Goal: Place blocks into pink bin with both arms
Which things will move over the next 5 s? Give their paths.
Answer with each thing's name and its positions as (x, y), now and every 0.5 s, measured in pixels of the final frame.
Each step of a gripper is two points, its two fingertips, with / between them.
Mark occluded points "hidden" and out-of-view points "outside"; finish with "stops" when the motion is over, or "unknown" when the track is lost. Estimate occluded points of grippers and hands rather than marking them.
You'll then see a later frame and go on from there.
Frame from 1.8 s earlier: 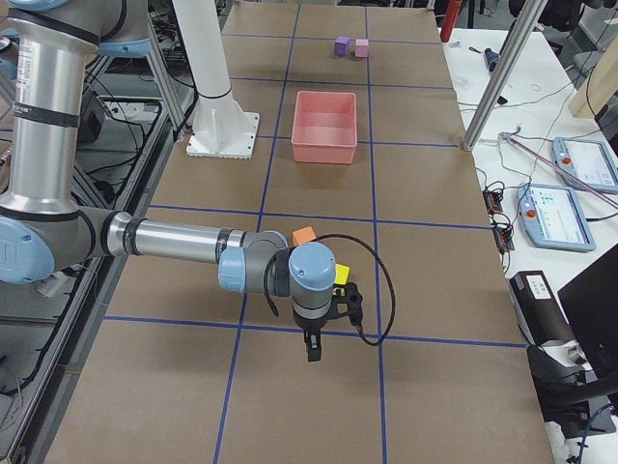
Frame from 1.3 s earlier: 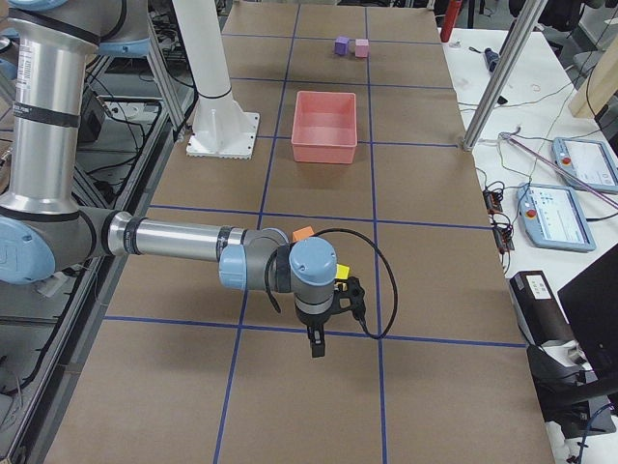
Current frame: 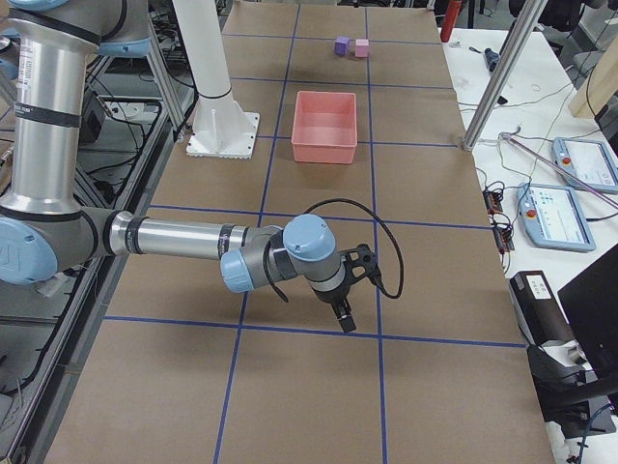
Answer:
pink block: (361, 47) (361, 47) (361, 47) (362, 47) (363, 47) (360, 53) (351, 65) (337, 89) (322, 113) (319, 118) (319, 118)
robot's left gripper: (360, 2)/(356, 9) (363, 26)/(361, 34) (365, 37)/(364, 47) (364, 43)/(363, 52) (364, 46)/(363, 52) (369, 41)/(368, 47) (354, 63)/(355, 68) (331, 93)/(331, 100) (329, 81)/(327, 92) (346, 54)/(340, 67) (348, 51)/(342, 64)
robot's right gripper: (338, 292)/(350, 325) (338, 293)/(350, 326) (337, 294)/(349, 327) (337, 295)/(348, 328) (337, 295)/(348, 328) (337, 295)/(348, 328) (338, 291)/(348, 324) (342, 271)/(350, 303) (335, 245)/(344, 273) (320, 229)/(330, 255) (312, 222)/(320, 244)

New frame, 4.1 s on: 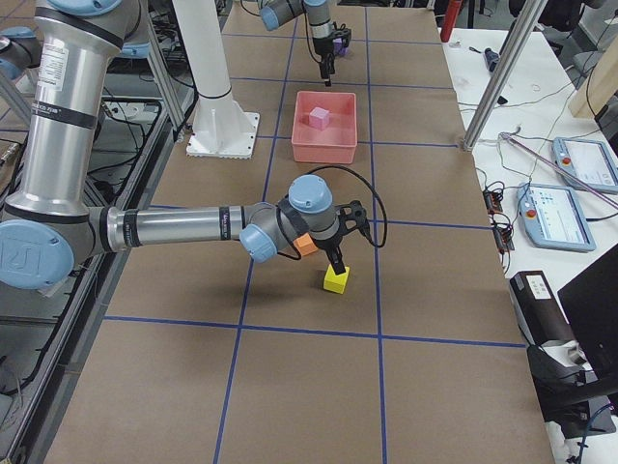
orange block: (305, 241) (305, 241) (305, 241) (306, 239) (307, 237) (315, 208) (331, 150) (337, 137) (340, 137) stops
robot's left gripper: (332, 75)/(328, 86) (347, 53)/(341, 65) (348, 52)/(342, 64) (347, 52)/(342, 64) (347, 52)/(342, 64) (353, 44)/(346, 55) (359, 25)/(350, 37) (356, 24)/(346, 34) (352, 25)/(341, 33) (344, 27)/(335, 35) (345, 29)/(339, 37)
robot's right gripper: (331, 240)/(341, 268) (318, 227)/(328, 252) (310, 221)/(318, 243) (304, 226)/(312, 247) (303, 234)/(310, 251) (313, 211)/(318, 225) (335, 147)/(335, 161) (333, 111)/(331, 122) (332, 102)/(329, 118) (345, 104)/(345, 121) (357, 117)/(360, 135)

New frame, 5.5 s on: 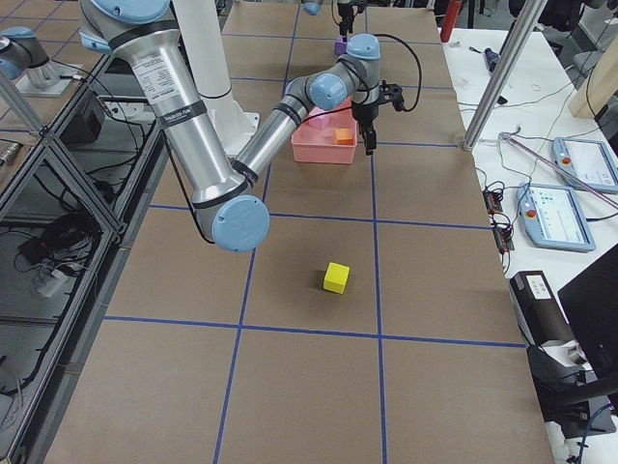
purple block: (342, 45) (342, 45) (342, 45) (342, 45) (347, 45) (353, 44) (345, 68) (329, 108) (319, 132) stops
robot's left gripper: (350, 33)/(344, 42) (350, 35)/(344, 43) (347, 40)/(341, 48) (344, 44)/(338, 52) (346, 47)/(341, 52) (357, 44)/(353, 49) (351, 55)/(349, 60) (327, 89)/(326, 95) (320, 94)/(317, 104) (321, 83)/(317, 93) (321, 83)/(316, 94)
robot's right gripper: (363, 136)/(369, 155) (364, 146)/(372, 166) (362, 155)/(370, 174) (360, 160)/(369, 179) (363, 166)/(373, 187) (364, 194)/(376, 218) (356, 227)/(371, 252) (345, 248)/(360, 274) (336, 258)/(345, 286) (342, 259)/(341, 287) (345, 257)/(339, 283)

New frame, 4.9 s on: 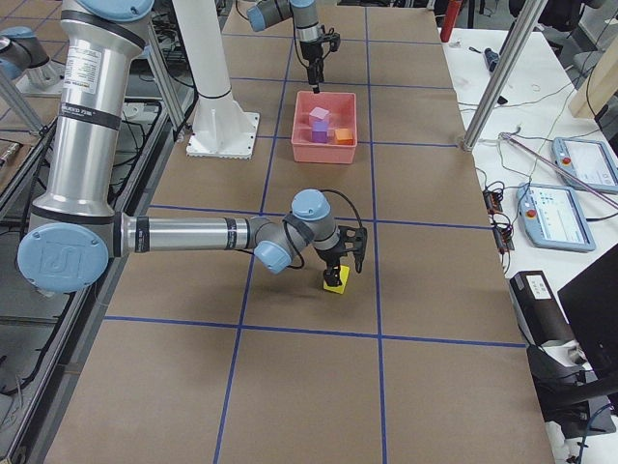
yellow block: (336, 277) (336, 277) (336, 277) (337, 275) (339, 271) (344, 247) (353, 201) (347, 178) (336, 161) (325, 144) hidden
robot's left gripper: (321, 83)/(316, 93) (320, 84)/(316, 94) (320, 84)/(316, 95) (321, 84)/(316, 95) (321, 84)/(317, 94) (331, 70)/(325, 81) (351, 36)/(342, 47) (357, 17)/(347, 26) (357, 13)/(348, 23) (356, 9)/(348, 18) (353, 2)/(346, 12)
robot's right gripper: (344, 257)/(339, 283) (344, 258)/(338, 283) (341, 260)/(335, 285) (335, 268)/(330, 293) (335, 271)/(332, 288) (344, 248)/(344, 265) (353, 197)/(353, 213) (347, 135)/(345, 149) (332, 110)/(329, 124) (334, 105)/(332, 122) (364, 117)/(368, 136)

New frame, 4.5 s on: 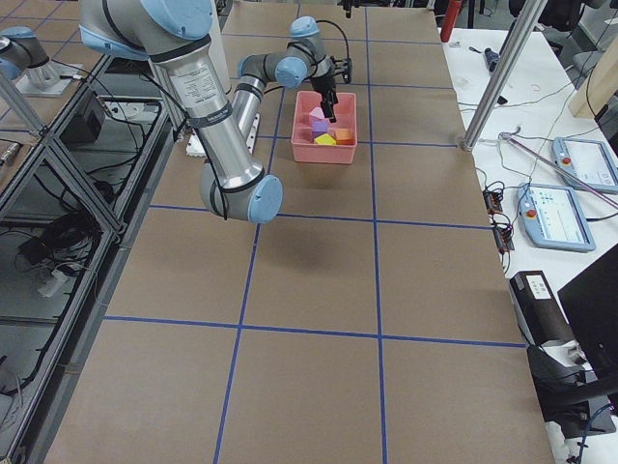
robot's left gripper: (356, 8)/(348, 18) (352, 2)/(346, 12) outside outside stops
robot's right gripper: (335, 105)/(334, 122) (366, 118)/(370, 137) (382, 170)/(395, 192) (363, 239)/(375, 267) (339, 269)/(348, 300) (328, 282)/(334, 315) (324, 287)/(328, 320) stops

